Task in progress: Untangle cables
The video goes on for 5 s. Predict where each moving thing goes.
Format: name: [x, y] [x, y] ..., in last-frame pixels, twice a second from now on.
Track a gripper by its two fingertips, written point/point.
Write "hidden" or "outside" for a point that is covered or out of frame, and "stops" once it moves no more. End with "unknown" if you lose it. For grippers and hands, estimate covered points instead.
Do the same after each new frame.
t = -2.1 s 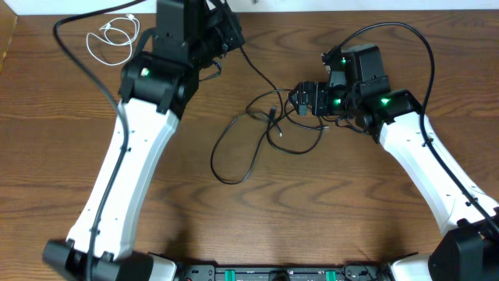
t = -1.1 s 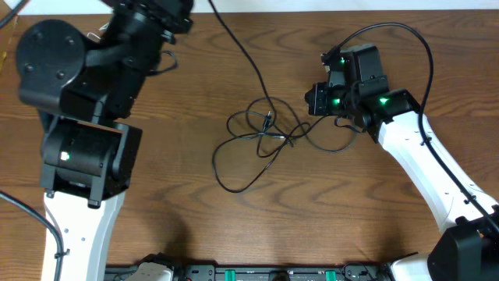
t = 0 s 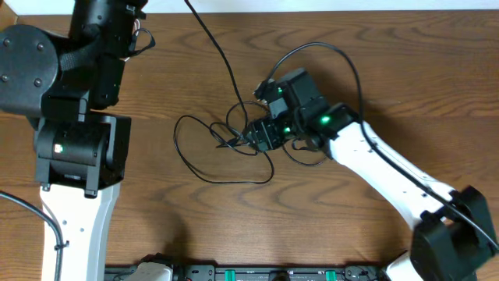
long black cable: [238, 150] [240, 151] [251, 144] [291, 113] [310, 113] [320, 112] [319, 109] [321, 109] [321, 109] [321, 108] [326, 103]
short black cable: [230, 82] [234, 97] [243, 106] [270, 95] [295, 99] [309, 103] [308, 105] [307, 105] [307, 105] [308, 104] [311, 99]
robot's left gripper: outside outside outside [166, 22]/[179, 12] [201, 50]/[220, 41] [222, 56]/[247, 49] [243, 81]/[268, 57] [258, 96]/[280, 71] [248, 101]/[276, 106] [269, 90]/[289, 107] [280, 87]/[291, 97]
robot's right gripper: [242, 136]/[265, 123] [221, 131]/[236, 117] [236, 100]/[236, 100] outside outside outside outside outside outside outside outside

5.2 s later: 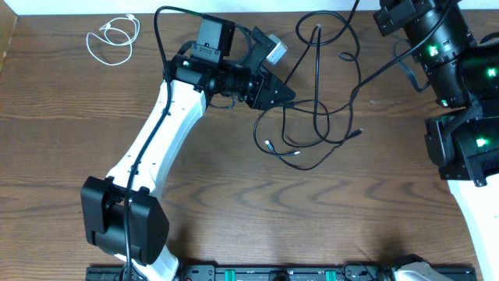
long black cable: [327, 101] [329, 101] [330, 100] [346, 105] [343, 109] [332, 115] [320, 121] [312, 126] [312, 127] [312, 127] [309, 134]
short black cable: [312, 98] [311, 98] [311, 96] [294, 76] [238, 52] [231, 54] [227, 57] [228, 57] [235, 60] [231, 55] [229, 58]
robot's left gripper: [284, 84]/[294, 95] [291, 81]/[299, 90] [296, 82]/[297, 83] [255, 54]/[256, 54] outside outside outside outside outside outside outside
robot's right gripper: outside outside outside outside [466, 30]/[466, 30] [428, 49]/[428, 49] [363, 62]/[363, 62] [358, 65]/[363, 66] [349, 66]/[388, 72] [388, 56]/[431, 70] [364, 105]/[406, 106]

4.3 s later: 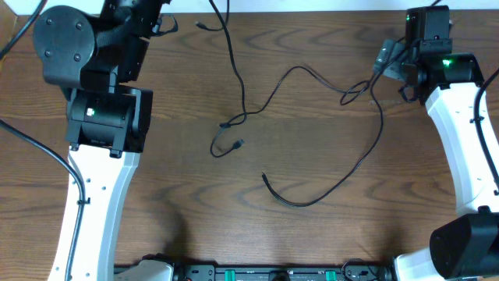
long black cable: [313, 125] [310, 131] [306, 139] [296, 156] [312, 150] stops
short black cable: [232, 55] [230, 57] [231, 60] [235, 60] [228, 60] [228, 58] [228, 56] [234, 57] [251, 65] [261, 75] [260, 85]
robot's right gripper: [389, 56]/[431, 71] [354, 87]/[394, 86] [365, 122]/[406, 121] [375, 149]/[420, 139] [366, 111]/[410, 107] [293, 82]/[326, 80] [263, 79]/[286, 75] [262, 64]/[274, 31] [242, 66]/[247, 35] [242, 50]/[242, 50] [243, 50]/[243, 50]

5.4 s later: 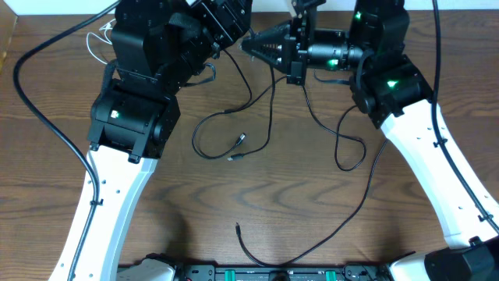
short black cable: [257, 98] [262, 86] [260, 94] [258, 92] [260, 89] [220, 74] [180, 60] [170, 53] [185, 59] [140, 88] [103, 109]
robot's left gripper: [228, 2]/outside [238, 6]/outside [244, 8]/[254, 2] [250, 8]/[253, 6] outside outside outside outside outside [60, 46]/[60, 45] [36, 70]/[37, 69]
robot's right gripper: [247, 44]/[247, 44] [250, 36]/[250, 36] [246, 40]/[246, 40] [246, 41]/[246, 41] [244, 46]/[247, 36] [276, 43]/[292, 26] [332, 52]/[352, 47] [326, 62]/[351, 56] [324, 65]/[351, 59] [325, 65]/[352, 60] [326, 69]/[354, 65]

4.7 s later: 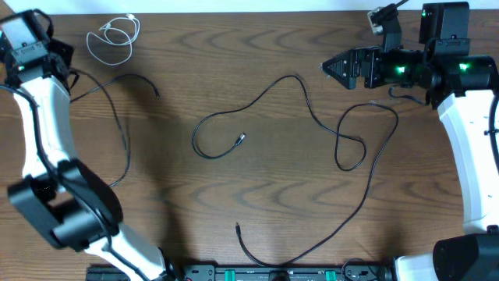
short black cable: [109, 105] [99, 111] [90, 117] [94, 117] [94, 119] [86, 119] [86, 119] [80, 117] stops
robot's left gripper: [51, 62]/[51, 61] [10, 77]/[11, 76] [2, 94]/[22, 67] [28, 94]/[29, 92] [17, 96]/[37, 74] outside/[15, 45] [58, 137]/[74, 118] [82, 165]/[111, 149] [101, 176]/[127, 168] [117, 177]/[129, 173] [134, 167]/[135, 166]
robot's right gripper: [325, 65]/[352, 60] [327, 70]/[355, 66] [315, 75]/[345, 69] [314, 77]/[345, 71] [315, 78]/[346, 72] [316, 83]/[347, 77] stops

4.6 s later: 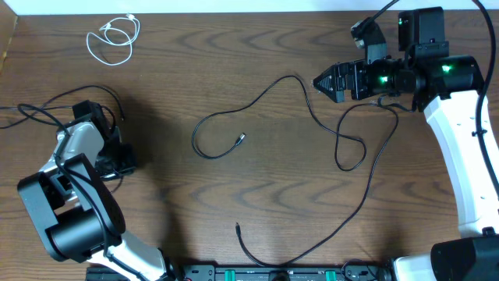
short black cable: [78, 117] [82, 118] [86, 120] [90, 121] [90, 121] [90, 121] [90, 121] [90, 121] [90, 121] [90, 118] [88, 106]
robot's left gripper: [122, 175]/[128, 174] [142, 160]/[143, 159] [144, 91]/[144, 91] [120, 152]/[138, 140] [120, 163]/[142, 158] [128, 161]/[150, 157] [136, 168]/[155, 166] [143, 166]/[157, 166] [154, 163]/[156, 163] [160, 138]/[161, 138] [140, 84]/[141, 83]
robot's right gripper: [316, 82]/[347, 74] [316, 82]/[347, 75] [316, 83]/[347, 76] [317, 83]/[349, 75] [317, 81]/[349, 73] [318, 77]/[350, 68] [322, 71]/[357, 61] [323, 71]/[357, 61] [323, 72]/[358, 63] [323, 75]/[358, 65] [323, 77]/[358, 67]

